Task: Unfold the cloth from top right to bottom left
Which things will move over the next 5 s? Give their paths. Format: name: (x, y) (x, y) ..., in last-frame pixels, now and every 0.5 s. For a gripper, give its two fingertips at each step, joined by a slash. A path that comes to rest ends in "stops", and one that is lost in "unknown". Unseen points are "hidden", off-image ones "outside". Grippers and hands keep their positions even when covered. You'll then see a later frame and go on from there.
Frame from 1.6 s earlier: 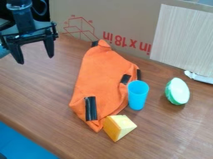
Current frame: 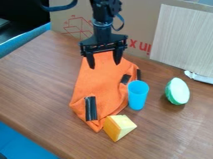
orange cloth with black tape: (103, 84) (103, 84) (103, 84) (103, 84) (103, 84) (102, 84) (100, 84) (96, 84) (93, 83) (88, 84) (79, 85)
black robot gripper: (93, 69)/(117, 64) (99, 74)/(124, 70) (106, 79)/(130, 75) (111, 83)/(129, 81) (115, 87)/(126, 85) (117, 88)/(125, 87) (110, 82)/(116, 82) (91, 71)/(96, 70) (71, 59)/(77, 58) (51, 51)/(58, 50) (28, 57)/(35, 55)

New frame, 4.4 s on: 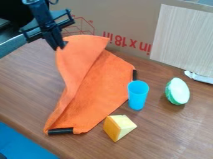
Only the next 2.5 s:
orange cloth with black tape: (90, 83) (81, 85) (72, 86) (59, 87) (53, 87) (53, 87)
black robot gripper: (56, 50)/(62, 48) (33, 56)/(39, 54) (10, 61)/(16, 59) (0, 70)/(2, 68) (0, 81)/(9, 79) (0, 79)/(19, 76)

